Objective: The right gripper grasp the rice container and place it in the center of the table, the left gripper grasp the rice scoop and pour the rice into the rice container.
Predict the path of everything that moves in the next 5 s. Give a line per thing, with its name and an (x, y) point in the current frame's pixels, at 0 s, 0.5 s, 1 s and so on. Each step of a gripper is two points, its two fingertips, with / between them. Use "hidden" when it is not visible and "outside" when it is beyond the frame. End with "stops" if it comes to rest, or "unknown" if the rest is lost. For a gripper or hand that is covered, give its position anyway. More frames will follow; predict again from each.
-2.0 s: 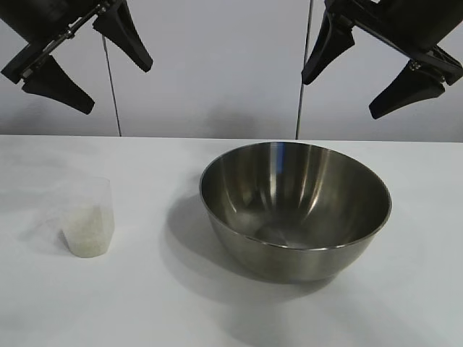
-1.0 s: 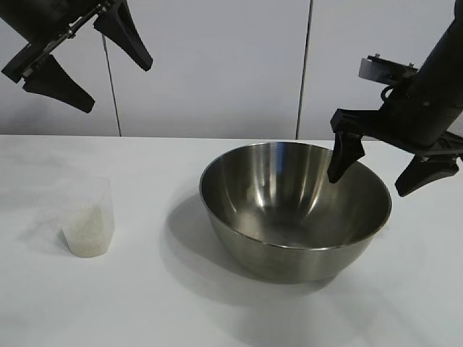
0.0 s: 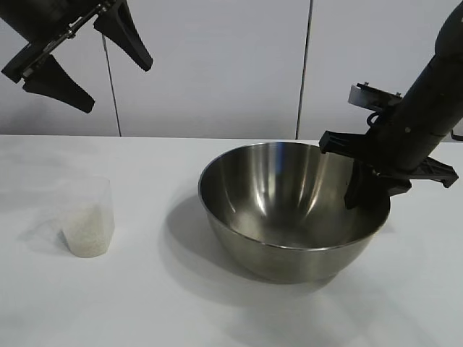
stainless steel bowl: (294, 211) (288, 208) (269, 175) (253, 188) (243, 205) (231, 216) (227, 214) stops
right gripper: (349, 207)/(367, 207) (351, 214)/(367, 214) (332, 191)/(348, 192) (319, 199)/(334, 200) (311, 209)/(327, 209) (301, 215)/(317, 215) outside outside outside outside outside

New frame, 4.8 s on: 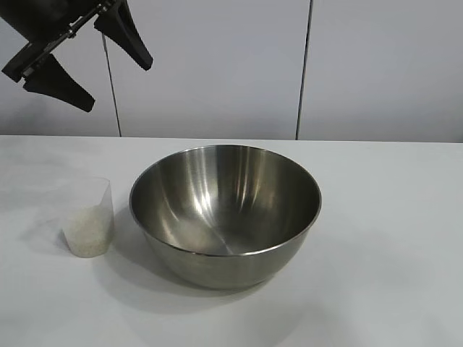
left gripper: (149, 67)/(91, 109) (149, 67)/(91, 109) (149, 67)/(91, 108) (155, 57)/(99, 106) (133, 19)/(85, 67) (86, 94)/(53, 138) (39, 169)/(20, 209) (17, 225)/(25, 242) (25, 233)/(44, 239) (33, 217)/(53, 222) (36, 208)/(56, 214)

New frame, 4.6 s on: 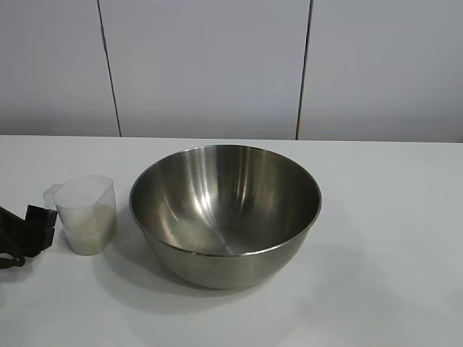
clear plastic rice scoop cup: (85, 214) (87, 213) (88, 213) (94, 213) (88, 213) (89, 208) (95, 150) (148, 89) (226, 130) (233, 138) (243, 123)
white rice: (90, 229) (91, 229) (93, 228) (98, 228) (92, 229) (93, 224) (99, 166) (150, 103) (226, 145) (225, 193) (227, 227)
left gripper: (35, 211)/(54, 216) (36, 207)/(57, 213) (37, 204)/(59, 211) (47, 198)/(71, 205) (53, 196)/(62, 202) (56, 189)/(65, 194) (62, 127)/(71, 133) (131, 51)/(139, 58) (241, 86)/(248, 92) (259, 96)/(265, 102) (278, 80)/(284, 87)

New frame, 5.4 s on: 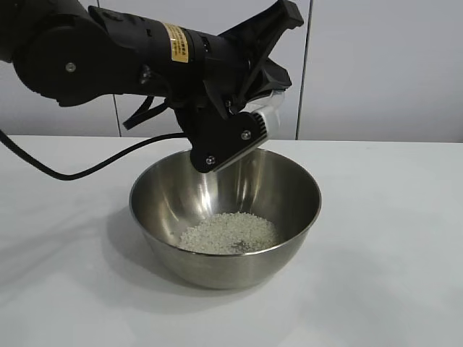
clear plastic rice scoop cup: (245, 120) (249, 106) (234, 152) (226, 51) (101, 61) (84, 170) (87, 209) (90, 215) (98, 214) stops
left gripper: (281, 78)/(287, 85) (285, 62)/(291, 69) (255, 107)/(260, 113) (204, 21)/(212, 28) (57, 40)/(67, 45) (46, 150)/(55, 155) (52, 191)/(62, 196) (51, 198)/(68, 204) (37, 225)/(65, 232) (22, 181)/(48, 192) (19, 52)/(30, 110)

